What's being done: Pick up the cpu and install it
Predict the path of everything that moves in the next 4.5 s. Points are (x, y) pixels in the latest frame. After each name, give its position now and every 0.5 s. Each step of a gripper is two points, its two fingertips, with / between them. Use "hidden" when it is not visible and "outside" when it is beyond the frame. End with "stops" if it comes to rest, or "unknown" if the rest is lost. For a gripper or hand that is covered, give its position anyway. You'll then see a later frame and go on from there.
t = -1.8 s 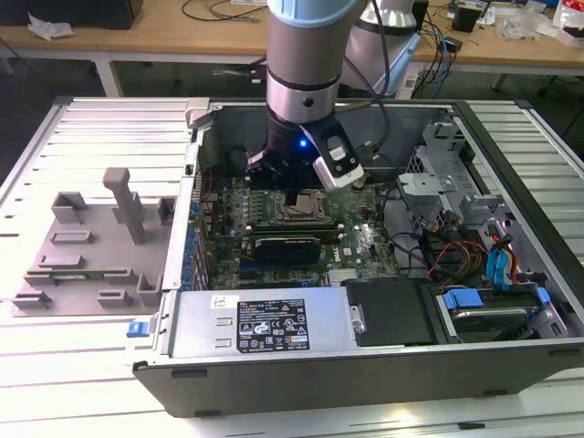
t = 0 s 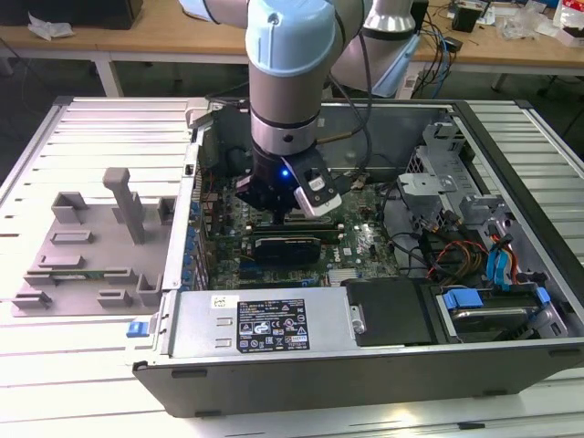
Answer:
gripper: (281, 221)/(280, 221) (278, 224)/(278, 224) (277, 224)/(277, 224) (277, 222)/(276, 222) (276, 224)/(276, 224) (276, 224)/(276, 224) (277, 224)/(276, 224) (277, 216)/(276, 216) (277, 203)/(277, 203) (293, 202)/(292, 202)

